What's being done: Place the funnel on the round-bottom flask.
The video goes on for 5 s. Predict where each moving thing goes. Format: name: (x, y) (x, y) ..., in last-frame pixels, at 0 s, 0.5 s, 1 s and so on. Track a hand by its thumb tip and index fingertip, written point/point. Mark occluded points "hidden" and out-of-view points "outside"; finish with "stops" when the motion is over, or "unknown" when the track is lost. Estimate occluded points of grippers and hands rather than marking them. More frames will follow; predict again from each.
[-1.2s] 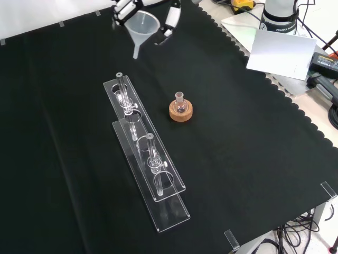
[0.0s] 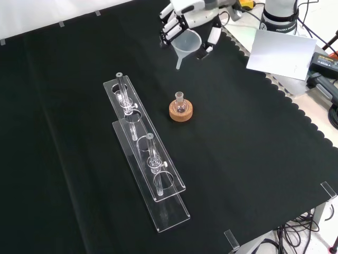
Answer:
translucent plastic funnel: (185, 46) (187, 59) (184, 67) (182, 72) (180, 75) (180, 76) (180, 78) (180, 80) (182, 84) stops
white five-fingered robot hand: (199, 58)/(170, 46) (200, 72)/(173, 60) (197, 79)/(170, 69) (195, 83)/(168, 73) (193, 85)/(166, 76) (192, 86)/(165, 78) (192, 88)/(166, 80) (192, 90)/(166, 82) (195, 94)/(168, 87) (193, 94)/(167, 87) (192, 93)/(166, 86)

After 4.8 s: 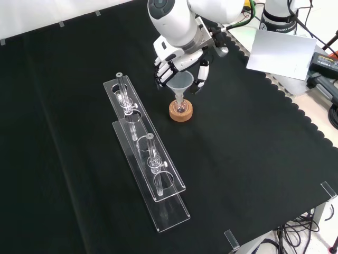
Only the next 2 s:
white five-fingered robot hand: (192, 93)/(166, 86) (193, 93)/(166, 86) (194, 93)/(167, 86) (199, 93)/(165, 86) (204, 94)/(162, 86)

